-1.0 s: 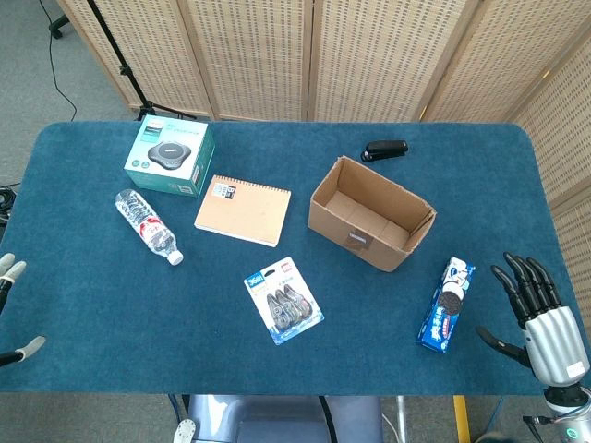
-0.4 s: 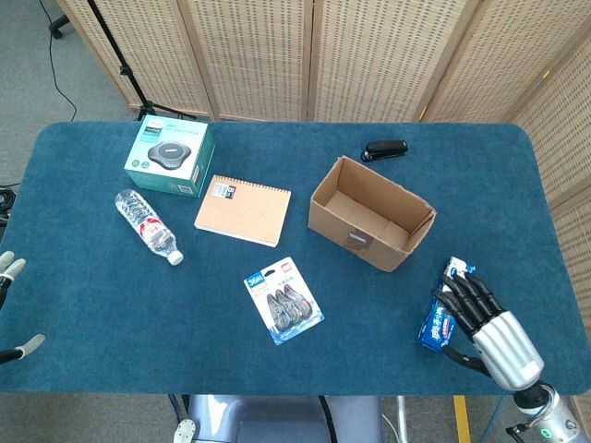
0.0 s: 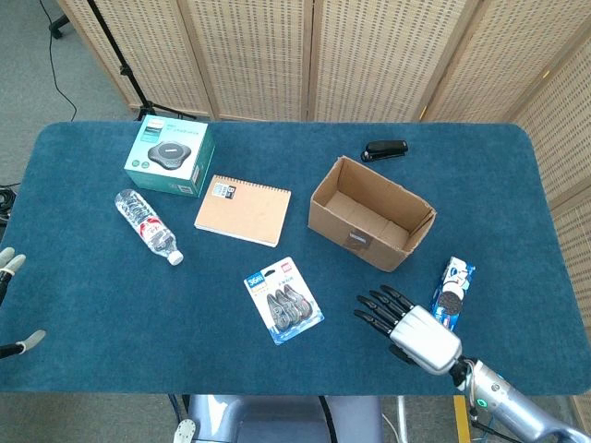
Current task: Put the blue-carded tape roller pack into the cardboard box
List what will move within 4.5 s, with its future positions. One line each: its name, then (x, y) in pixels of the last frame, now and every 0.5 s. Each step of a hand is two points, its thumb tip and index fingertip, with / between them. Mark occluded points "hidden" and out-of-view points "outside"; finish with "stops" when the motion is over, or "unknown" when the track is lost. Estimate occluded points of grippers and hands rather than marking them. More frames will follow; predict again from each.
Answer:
blue-carded tape roller pack: (284, 301) (284, 301) (284, 301) (283, 301) (282, 301) (272, 302) (294, 252) (328, 215) (355, 205) (356, 225)
left hand: (44, 332)/(24, 257) (43, 328)/(24, 251) (42, 324)/(24, 249) (41, 323)/(22, 247) (40, 323)/(19, 247) (42, 325)/(23, 249) (45, 324)/(26, 248) (48, 322)/(31, 248) (54, 321)/(40, 247) (58, 321)/(45, 248)
right hand: (391, 347)/(355, 312) (331, 313)/(305, 293) (295, 320)/(272, 299) (281, 321)/(262, 300) (280, 321)/(261, 301) (282, 326)/(256, 301) (309, 285)/(280, 241) (337, 244)/(317, 196) (360, 227)/(346, 183) (368, 225)/(354, 181)

